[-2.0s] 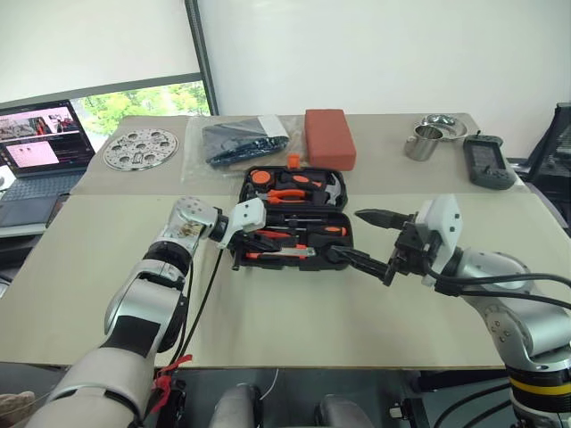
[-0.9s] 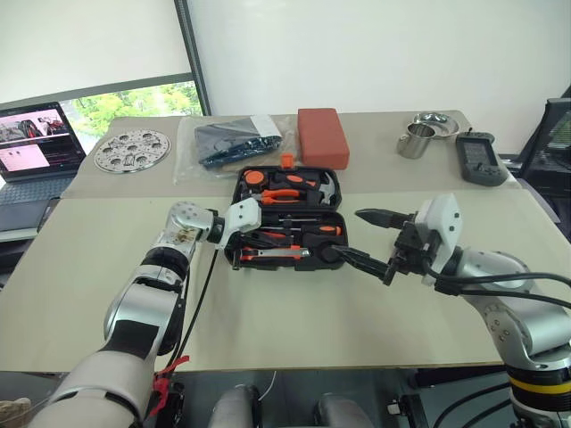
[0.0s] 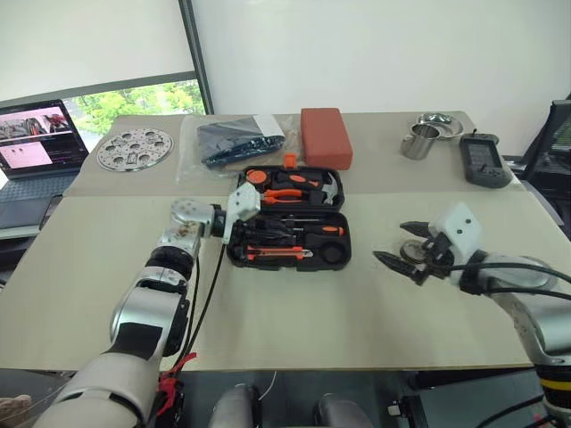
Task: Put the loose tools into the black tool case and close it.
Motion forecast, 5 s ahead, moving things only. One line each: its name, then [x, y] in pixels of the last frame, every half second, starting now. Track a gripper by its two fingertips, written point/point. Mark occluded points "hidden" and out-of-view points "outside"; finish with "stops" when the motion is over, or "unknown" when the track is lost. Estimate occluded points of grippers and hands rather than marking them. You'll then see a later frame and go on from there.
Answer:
black tool case: [290, 219] [286, 219] [286, 218] [282, 218] [284, 218] [287, 218] [285, 218] [281, 218] [277, 218] [281, 222] [281, 238]
black tape roll: [414, 251] [411, 251] [411, 251] [368, 224] [336, 244] [331, 251] [328, 251] [325, 251] [321, 251] [326, 258] [327, 278]
orange utility knife: [279, 253] [275, 254] [275, 254] [270, 253] [273, 252] [275, 252] [273, 253] [269, 253] [265, 254] [269, 260] [268, 279]
left gripper: [293, 235]/[291, 239] [280, 212]/[272, 253] [279, 213]/[276, 259] [266, 211]/[261, 254] [267, 217]/[264, 261] [270, 202]/[268, 243] [247, 184]/[259, 210] [237, 189]/[242, 203] [229, 193]/[229, 197] [230, 200]/[229, 204] [226, 220]/[225, 224]
right gripper: [399, 226]/[372, 252] [413, 241]/[393, 267] [406, 247]/[400, 256] [364, 226]/[360, 234] [332, 244]/[331, 252] [328, 208]/[320, 237] [339, 181]/[322, 205] [328, 188]/[321, 201] [320, 193]/[320, 197] [332, 198]/[332, 202] [339, 212]/[339, 217]

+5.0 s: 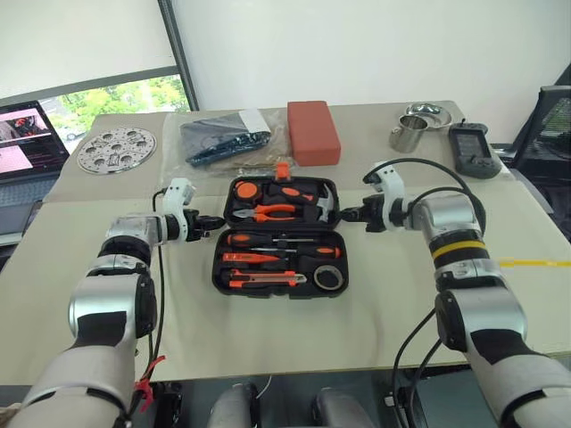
black tool case: [281, 238] [274, 240] [272, 241] [271, 241] [271, 239] [274, 231] [276, 238] [276, 262] [278, 259] [262, 232] [261, 231]
black tape roll: [327, 278] [321, 279] [319, 279] [317, 279] [317, 278] [318, 279] [315, 282] hidden hidden hidden hidden
orange utility knife: [268, 279] [261, 281] [259, 281] [257, 281] [258, 280] [258, 278] [255, 276] hidden hidden hidden hidden
left gripper: [226, 220]/[225, 224] [244, 199]/[243, 203] [240, 197]/[238, 202] [241, 203]/[239, 208] [238, 203]/[236, 208] [229, 192]/[229, 197] [213, 185]/[219, 197] [178, 185]/[197, 217] [244, 189]/[255, 221] [256, 204]/[258, 236] [262, 206]/[269, 238]
right gripper: [339, 212]/[339, 217] [331, 214]/[331, 218] [328, 214]/[328, 219] [327, 215]/[327, 219] [327, 214]/[327, 219] [334, 215]/[333, 219] [357, 228]/[353, 236] [396, 253]/[388, 271] [335, 300]/[331, 320] [328, 235]/[315, 244] [307, 253]/[281, 270]

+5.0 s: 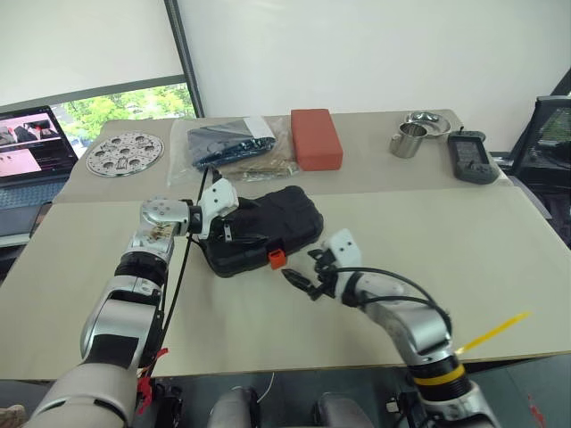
right gripper: [307, 253]/[281, 270] [281, 258]/[268, 267] [273, 261]/[266, 269] [275, 260]/[269, 267] [272, 259]/[267, 267] [277, 261]/[269, 265] [282, 262]/[274, 267] [279, 257]/[273, 264] [272, 245]/[269, 251] [276, 249]/[271, 254] [293, 254]/[287, 258]

